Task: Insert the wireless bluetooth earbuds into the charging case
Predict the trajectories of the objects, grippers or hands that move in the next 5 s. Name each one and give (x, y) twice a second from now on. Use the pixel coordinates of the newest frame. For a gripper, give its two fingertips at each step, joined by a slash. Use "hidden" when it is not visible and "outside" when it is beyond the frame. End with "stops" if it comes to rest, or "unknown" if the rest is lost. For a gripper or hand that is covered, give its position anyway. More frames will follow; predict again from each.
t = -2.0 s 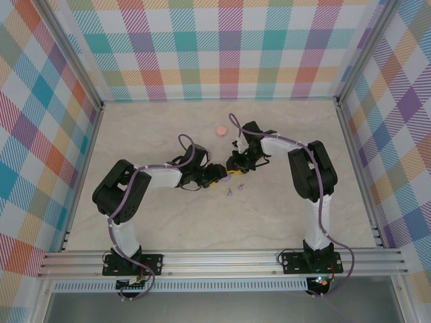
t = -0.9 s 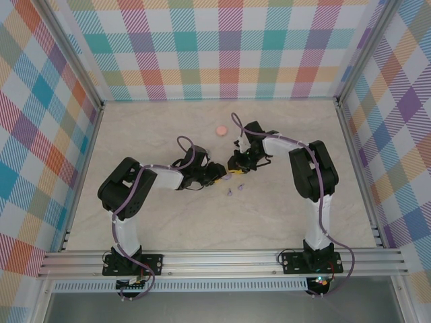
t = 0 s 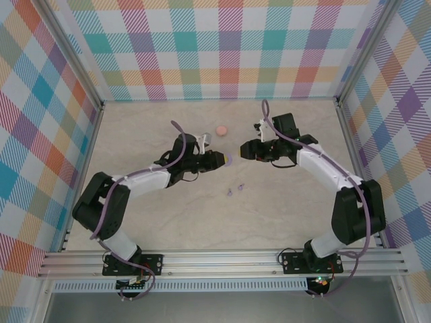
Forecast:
purple charging case: (226, 159) (227, 151) (228, 151) stops
robot's left gripper: (223, 161)/(226, 160) (224, 152)/(227, 153) (225, 153)/(227, 154) (227, 152)/(229, 153) (227, 152)/(229, 153) (227, 152)/(229, 154) (226, 153)/(229, 155) (227, 154)/(230, 156) (228, 155)/(230, 156) (230, 154)/(232, 156) (230, 151)/(231, 154)
robot's right gripper: (239, 154)/(246, 155) (236, 150)/(242, 148) (234, 154)/(237, 152) (231, 155)/(233, 153) (230, 155)/(232, 153) (230, 155)/(233, 153) (231, 155)/(233, 152) (232, 154)/(233, 152) (232, 154)/(233, 152) (234, 154)/(237, 151) (241, 156)/(246, 152)

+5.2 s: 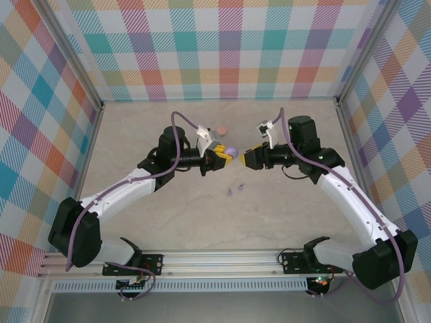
purple charging case: (231, 153) (232, 155) (232, 158) (233, 161) (234, 160) (229, 162) (225, 166) (222, 168) stops
robot's left gripper: (230, 154)/(231, 157) (232, 156)/(233, 161) (232, 159)/(233, 163) (234, 164)/(234, 168) (233, 161)/(234, 166) (228, 164)/(229, 168) (221, 170)/(222, 174) stops
robot's right gripper: (240, 158)/(246, 154) (237, 162)/(244, 157) (237, 162)/(245, 157) (239, 159)/(247, 155) (241, 156)/(252, 151) (252, 158)/(265, 156) (248, 179)/(255, 179) (245, 190)/(248, 190) (241, 191)/(244, 191) (236, 188)/(239, 189) (232, 181)/(241, 180)

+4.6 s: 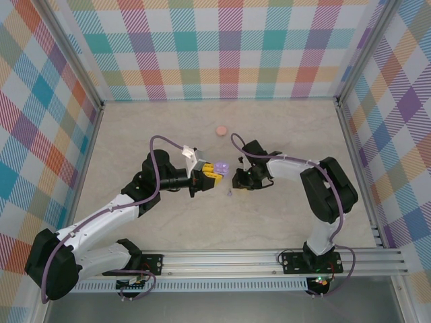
robot's right gripper: (234, 187)/(239, 188) (232, 180)/(241, 178) (232, 186)/(240, 183) (236, 185)/(240, 183) (239, 182)/(244, 181) stops

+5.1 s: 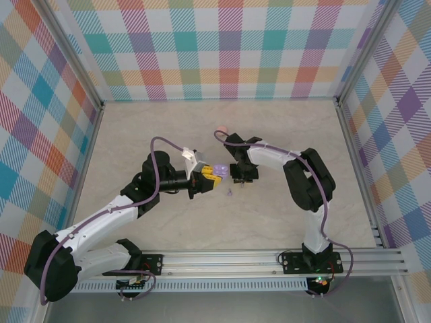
purple charging case: (220, 171) (220, 170) (220, 169) (220, 166) (221, 163) stops
first purple earbud: (242, 184) hidden hidden (238, 157) (233, 158) (227, 159) (225, 159) stops
robot's left gripper: (219, 175)/(220, 179) (218, 175)/(219, 179) (219, 171)/(220, 175) (219, 170)/(221, 174) (222, 166)/(224, 170) (223, 167)/(225, 171) (224, 165)/(226, 169) (226, 164)/(228, 168) stops
robot's right gripper: (238, 182)/(243, 182) (242, 179)/(247, 179) (244, 164)/(249, 164) (242, 156)/(246, 156) (231, 156)/(235, 154) (227, 156)/(230, 154) stops

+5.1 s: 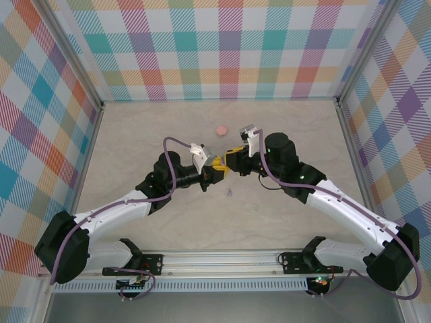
purple charging case: (223, 162) hidden hidden hidden hidden (221, 160) (215, 160) stops
robot's left gripper: (227, 164)/(229, 168) (226, 162)/(228, 166) (227, 163)/(229, 167) (227, 163)/(229, 167) (224, 163)/(227, 166) (221, 164)/(223, 167) (214, 163)/(216, 167) stops
robot's right gripper: (223, 156)/(228, 153) (224, 156)/(228, 154) (223, 158)/(227, 155) (221, 161)/(228, 156) (230, 156)/(240, 151) (248, 157)/(260, 155) (236, 183)/(246, 182) (226, 189)/(233, 188) (229, 190)/(234, 190) (240, 187)/(244, 187) (239, 186)/(245, 185)

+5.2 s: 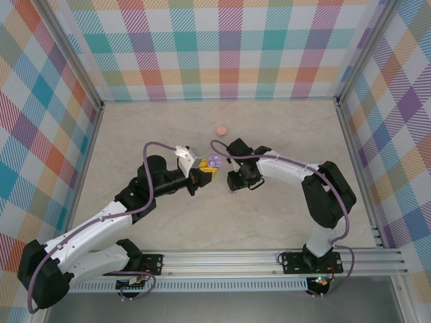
second purple earbud: (232, 192) hidden hidden hidden hidden (244, 186) (244, 186) (245, 185) (247, 184) (249, 183) (251, 182)
robot's right gripper: (233, 187)/(241, 184) (228, 194)/(237, 190) (231, 193)/(236, 190) (238, 187)/(242, 185) (237, 188)/(247, 184) (237, 186)/(245, 183) (237, 186)/(245, 183) (238, 186)/(244, 183) (239, 185)/(244, 183) (244, 181)/(252, 179) (244, 183)/(252, 179)

